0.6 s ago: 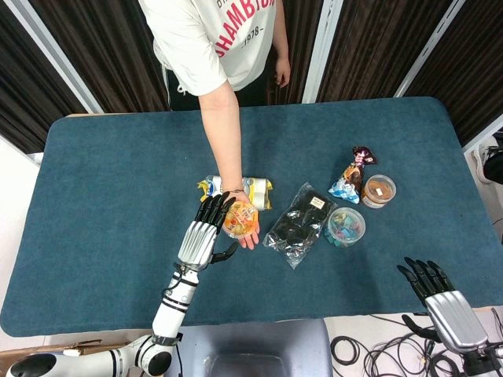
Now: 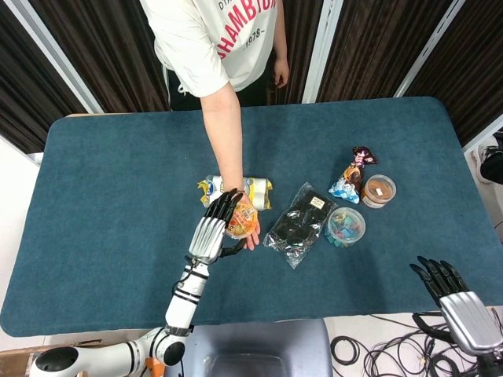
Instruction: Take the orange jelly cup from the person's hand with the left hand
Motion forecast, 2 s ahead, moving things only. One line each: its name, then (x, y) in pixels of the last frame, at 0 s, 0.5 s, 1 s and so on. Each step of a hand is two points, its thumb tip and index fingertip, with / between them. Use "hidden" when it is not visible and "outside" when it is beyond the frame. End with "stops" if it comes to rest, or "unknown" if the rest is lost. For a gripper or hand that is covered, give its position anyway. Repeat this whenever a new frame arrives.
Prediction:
orange jelly cup: (240, 219) (245, 216) (244, 212) (203, 216) (152, 228)
left robot hand: (245, 240)/(242, 194) (248, 236)/(248, 199) (244, 234)/(245, 199) (206, 238)/(204, 203) (159, 247)/(152, 215)

